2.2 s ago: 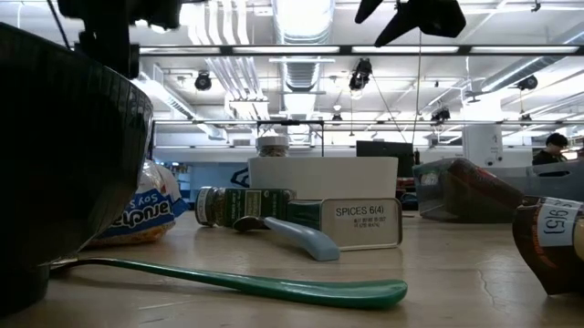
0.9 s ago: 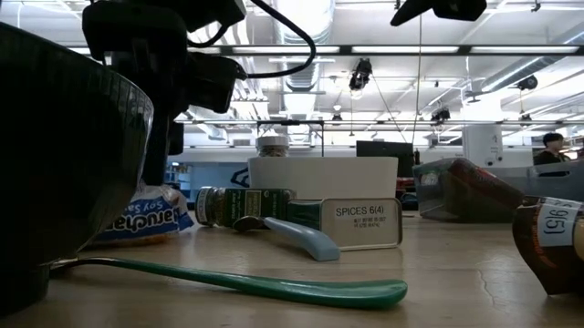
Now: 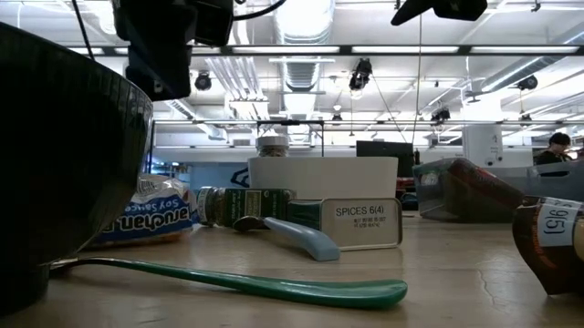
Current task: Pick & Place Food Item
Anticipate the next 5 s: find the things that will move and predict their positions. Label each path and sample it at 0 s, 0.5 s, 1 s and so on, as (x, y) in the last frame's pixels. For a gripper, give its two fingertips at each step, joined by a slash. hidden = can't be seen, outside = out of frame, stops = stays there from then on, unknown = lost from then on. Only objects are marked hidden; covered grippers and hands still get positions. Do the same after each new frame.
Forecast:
blue ramen packet: (138, 210) (140, 209) (137, 210) (134, 211) (139, 197) (168, 135) (210, 67) (239, 44) (254, 33) (266, 29) (270, 23)
robot's left gripper: (186, 97)/(186, 97) (198, 148)/(199, 119) (195, 197)/(190, 185) (182, 210)/(176, 207) (166, 201)/(166, 201) (188, 108)/(188, 108) (234, 23)/(234, 23) (254, 16)/(254, 16) outside outside outside
robot's right gripper: outside/(393, 23) outside/(394, 21) outside/(395, 21) outside/(396, 22) outside/(397, 21) outside/(397, 21) outside outside outside/(294, 15) outside/(291, 25) (271, 3)/(284, 30)

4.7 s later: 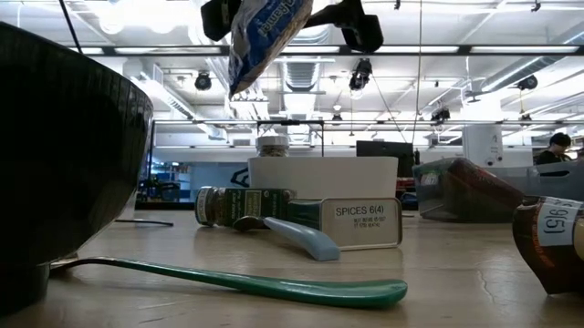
blue ramen packet: (270, 27) (270, 22) (281, 32) (293, 43) (339, 53) (411, 72) (451, 106) (491, 140) (493, 149) (489, 153) (500, 158)
robot's left gripper: outside outside outside (284, 2)/outside (264, 0)/outside outside (252, 0)/outside (252, 1)/outside (252, 2)/outside stops
robot's right gripper: outside/(290, 29) (274, 10)/(280, 23) (276, 12)/(277, 13) (277, 10)/(277, 10) (310, 12)/(310, 12) (416, 46)/(416, 46) (465, 96)/(466, 96) (484, 122)/(485, 122) (466, 128)/(466, 128) (470, 132)/(470, 132) (471, 138)/(471, 138)

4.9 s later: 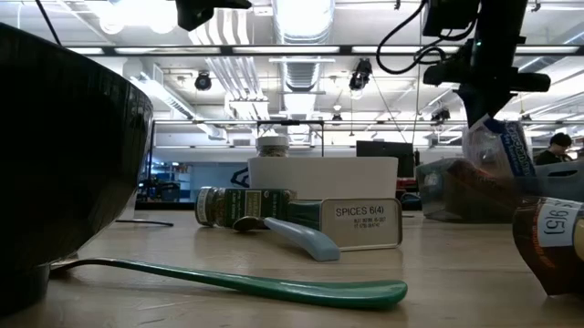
blue ramen packet: (498, 156) (506, 166) (506, 168) (510, 169) (514, 171) stops
robot's left gripper: (251, 5)/outside (251, 6)/outside (250, 7)/outside (248, 10)/outside (247, 11)/outside (238, 19)/outside (224, 35)/outside (224, 32)/outside (221, 27)/outside (219, 24)/outside (218, 23)/outside
robot's right gripper: (474, 135)/(474, 135) (470, 149)/(471, 149) (459, 150)/(463, 150) (454, 150)/(472, 150) (449, 145)/(470, 147) (419, 82)/(436, 93) (508, 6)/(521, 37) outside outside outside outside

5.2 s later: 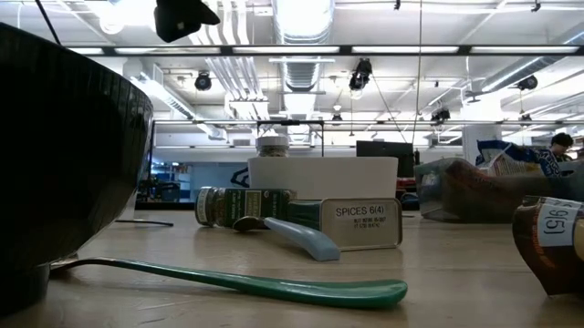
brown snack packet: (561, 245) (561, 245) (560, 243) (553, 235) (456, 98) (381, 14) (353, 11) (316, 4) (301, 1) (280, 4) (267, 5)
robot's left gripper: (217, 23)/outside (217, 22)/outside (217, 22)/outside (215, 19)/outside outside outside outside outside outside outside outside

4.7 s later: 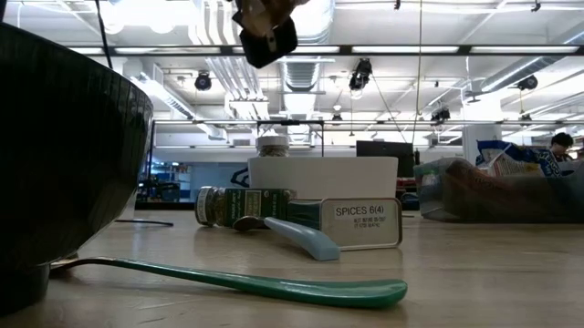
brown snack packet: (268, 6) (266, 3) (280, 3) (297, 3) (307, 3) (309, 4) (312, 7) (339, 27) (341, 97) (350, 144) (354, 167)
robot's left gripper: outside outside outside outside outside outside outside (273, 32)/(280, 5) (248, 11)/outside (239, 12)/outside (244, 1)/outside
robot's right gripper: outside outside outside outside outside outside outside (351, 17)/(351, 18) (350, 87)/(350, 87) (357, 129)/(357, 129) (361, 152)/(361, 152)

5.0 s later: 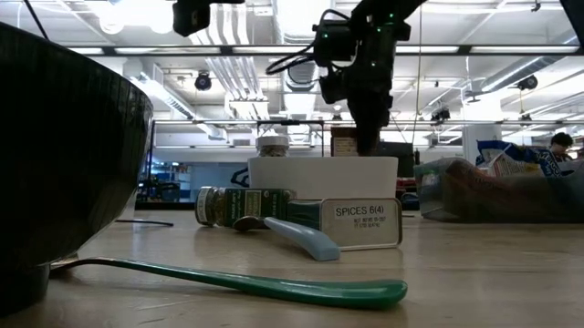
brown snack packet: (354, 167) (357, 174) (361, 177) stops
green-labeled spice jar: (245, 208) (245, 208) (245, 208) (245, 208) (245, 208) (245, 208) (245, 208) (245, 208) (245, 208) (245, 208) (242, 184)
robot's left gripper: (244, 1)/outside outside outside outside (234, 6)/outside (204, 38)/(204, 14) (210, 98)/(204, 82) (212, 129)/(201, 110) (221, 169)/(199, 161) (225, 202)/(202, 203) (228, 211)/(206, 217)
robot's right gripper: (361, 152)/(361, 152) (363, 162)/(363, 162) (368, 162)/(369, 164) (369, 152)/(371, 158) (376, 113)/(381, 122) (391, 61)/(402, 76) (399, 47)/(410, 62) (401, 50)/(412, 65) stops

